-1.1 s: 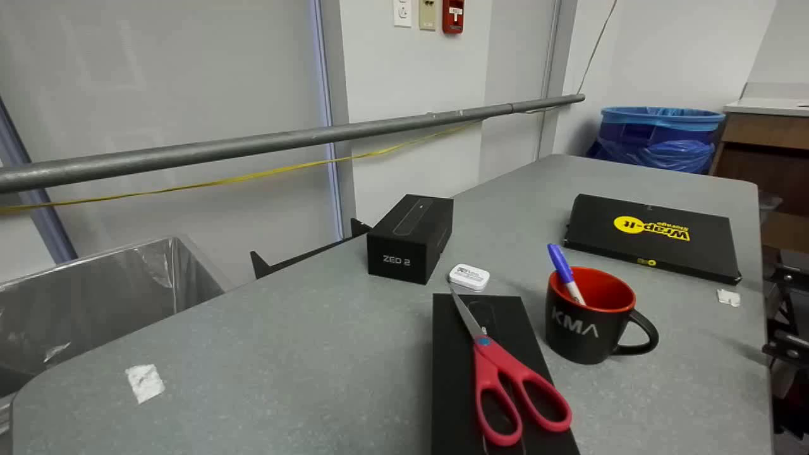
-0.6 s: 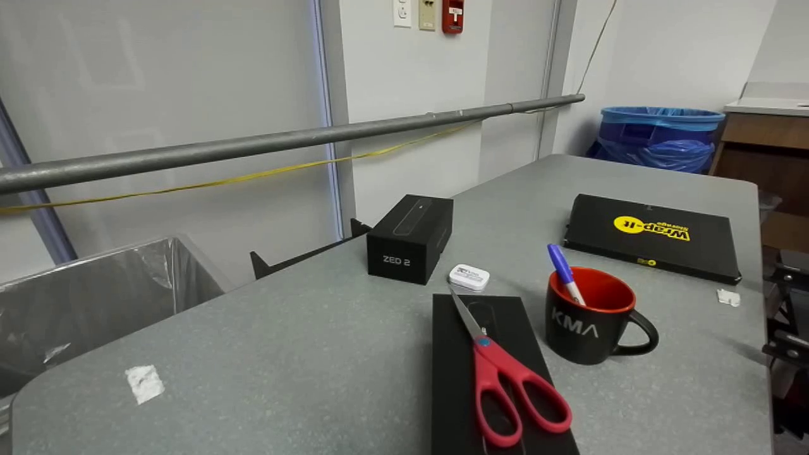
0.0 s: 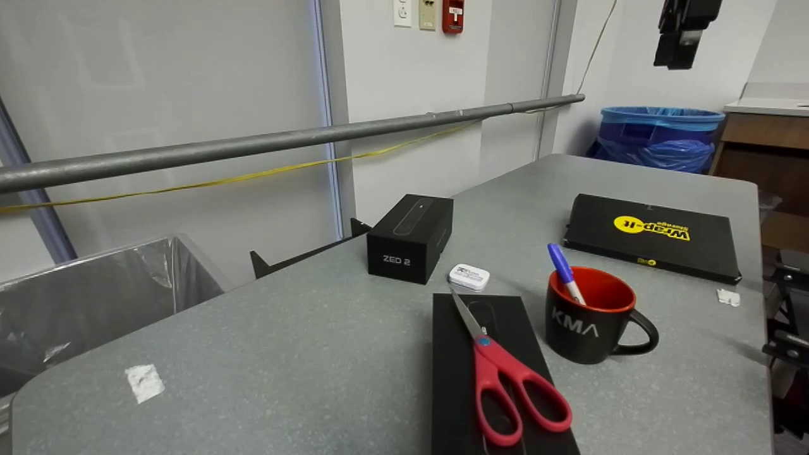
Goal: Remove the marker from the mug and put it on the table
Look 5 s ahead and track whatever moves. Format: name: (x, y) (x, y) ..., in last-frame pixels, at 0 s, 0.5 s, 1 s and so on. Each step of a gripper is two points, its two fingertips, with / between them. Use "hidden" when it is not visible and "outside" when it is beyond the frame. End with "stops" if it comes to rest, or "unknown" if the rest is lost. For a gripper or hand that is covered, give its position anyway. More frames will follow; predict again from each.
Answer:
white marker with blue cap: (576, 297) (576, 297) (576, 297) (576, 297) (576, 297) (576, 297) (575, 296) (567, 276) (577, 213) (606, 190) (598, 259)
gripper: (664, 64)/(678, 67) (662, 79)/(681, 83) (628, 121)/(641, 127) (591, 191)/(601, 208) (575, 225)/(587, 249) (567, 250)/(575, 273) (556, 262)/(556, 268) (545, 252)/(545, 254) (554, 153)/(554, 152) (601, 156)/(601, 157) (579, 228)/(578, 229)

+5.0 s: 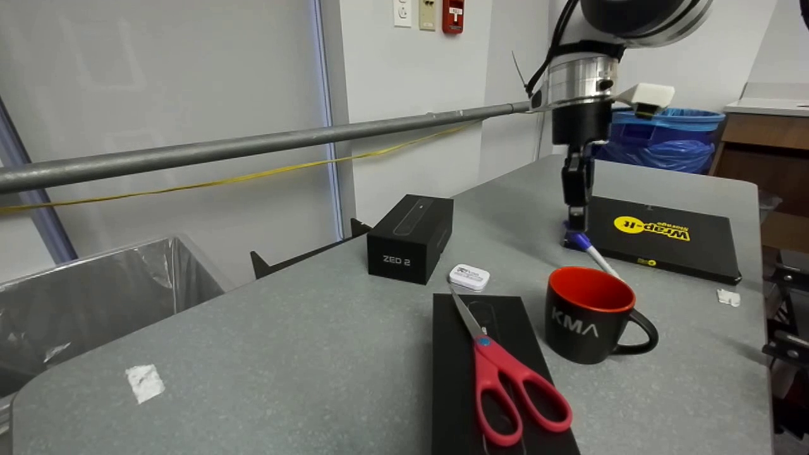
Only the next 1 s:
white marker with blue cap: (598, 259) (574, 284) (565, 296)
gripper: (579, 228)/(578, 229) (553, 264)/(553, 265) (540, 256)/(535, 267)

